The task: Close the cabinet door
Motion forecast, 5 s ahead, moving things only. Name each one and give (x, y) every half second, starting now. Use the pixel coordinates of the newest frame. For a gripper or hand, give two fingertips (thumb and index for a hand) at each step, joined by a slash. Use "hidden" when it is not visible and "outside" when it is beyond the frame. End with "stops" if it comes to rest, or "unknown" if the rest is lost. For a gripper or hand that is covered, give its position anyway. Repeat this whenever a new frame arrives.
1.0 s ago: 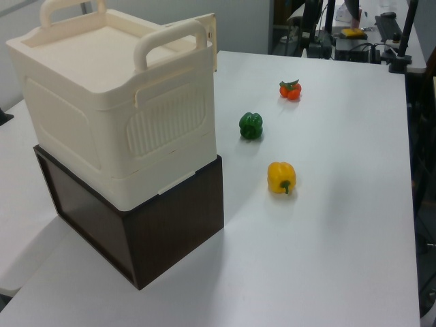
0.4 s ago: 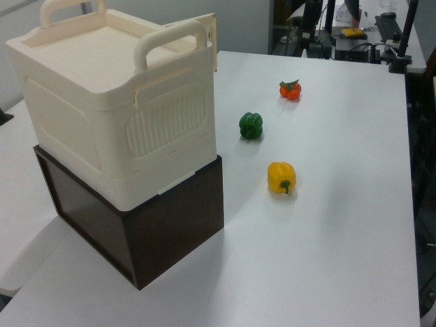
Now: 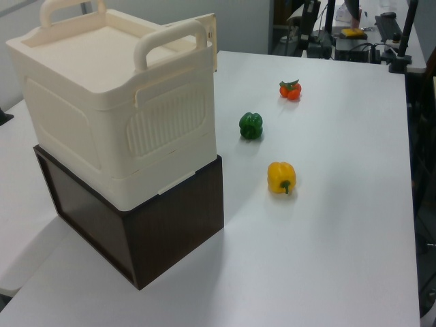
cream cabinet door: (185, 52) (185, 52) (185, 52) (185, 52) (185, 52) (185, 52) (192, 57) (196, 63) (193, 70) hidden hidden
black robot gripper: (302, 44)/(306, 37) (276, 25)/(281, 20) (236, 24)/(242, 20) (216, 20)/(221, 16) (205, 27)/(209, 22) (200, 36)/(204, 30) (215, 45)/(218, 39) (228, 59)/(230, 51) (222, 74)/(223, 65) (211, 88)/(212, 78) (204, 94)/(205, 84)
human hand: outside outside outside (425, 29)/(422, 20) (427, 33)/(423, 25) (430, 38)/(426, 30) outside outside outside outside outside

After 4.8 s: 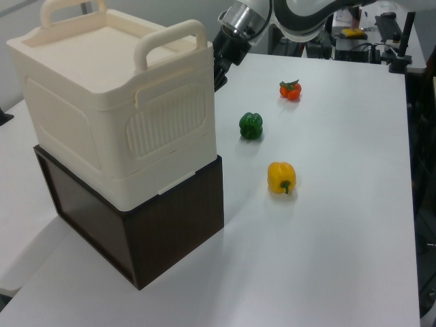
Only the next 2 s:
black robot gripper: (205, 94)/(206, 84) (203, 93)/(204, 84) (210, 92)/(211, 83) (245, 82)/(250, 77) (289, 59)/(295, 53)

